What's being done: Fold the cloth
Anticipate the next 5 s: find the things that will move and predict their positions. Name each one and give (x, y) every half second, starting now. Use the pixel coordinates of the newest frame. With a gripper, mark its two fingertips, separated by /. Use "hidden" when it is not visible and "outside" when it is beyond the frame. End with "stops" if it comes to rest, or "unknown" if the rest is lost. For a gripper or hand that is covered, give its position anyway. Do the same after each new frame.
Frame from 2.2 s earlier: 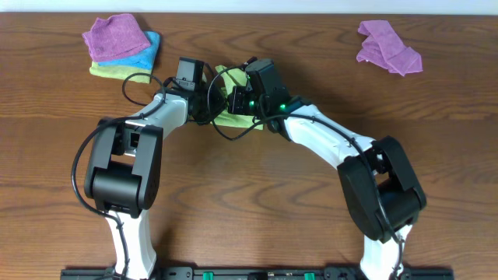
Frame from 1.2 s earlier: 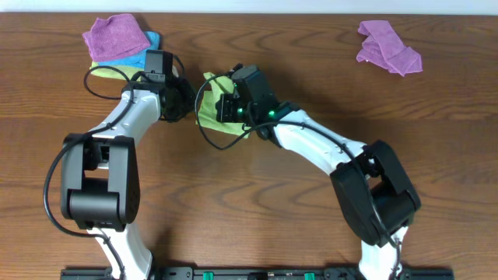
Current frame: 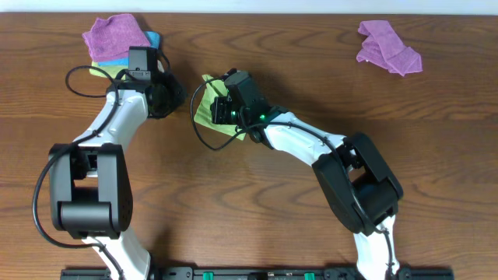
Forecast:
green cloth: (225, 107) (226, 107) (226, 107) (226, 107) (226, 107) (226, 107) (226, 107) (226, 107) (227, 106) (226, 98) (220, 78)
robot's left gripper: (182, 96)/(183, 96) (182, 96)/(183, 96) (179, 96)/(181, 95) (161, 93)/(167, 88) (154, 95)/(164, 86) (147, 91)/(165, 75) (164, 97)/(182, 80) (189, 111)/(210, 90) (200, 130)/(219, 107) (223, 114)/(225, 112) (215, 77)/(216, 76)
robot's right gripper: (210, 108)/(213, 108) (190, 107)/(219, 109) (186, 103)/(213, 105) (181, 114)/(209, 115) (198, 97)/(226, 101) (268, 113)/(300, 106) (333, 164)/(370, 159) (358, 175)/(396, 189) stops

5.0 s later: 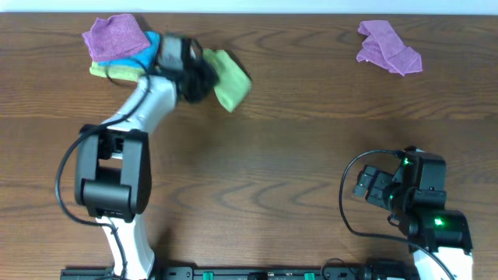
green cloth: (220, 78) (149, 21) (132, 17) (130, 25) (124, 36) (111, 37) stops
robot's left gripper: (215, 77)/(216, 76) (139, 15)/(139, 14) (128, 16)/(128, 16) (125, 27)/(126, 27) (115, 42)/(115, 41) (100, 51)/(106, 43) (93, 62)/(114, 37) (82, 65)/(106, 38) (119, 93)/(149, 70) (151, 104)/(186, 87) (161, 93)/(200, 86)

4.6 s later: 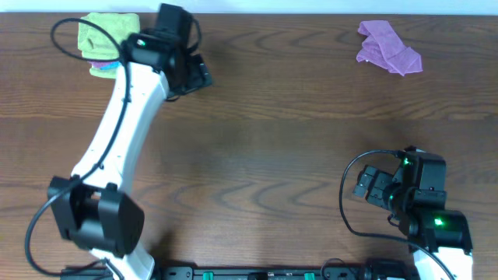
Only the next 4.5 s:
robot's left gripper: (166, 90)/(202, 77) (145, 111)/(185, 104) (124, 170)/(164, 168) (122, 199)/(162, 199) (124, 203)/(163, 204) stops
robot's right gripper: (360, 174)/(399, 189) (360, 175)/(398, 189) (360, 174)/(398, 189) (360, 175)/(398, 189) (360, 175)/(398, 189) (360, 175)/(398, 189) (364, 171)/(403, 184) (355, 192)/(396, 195) stops

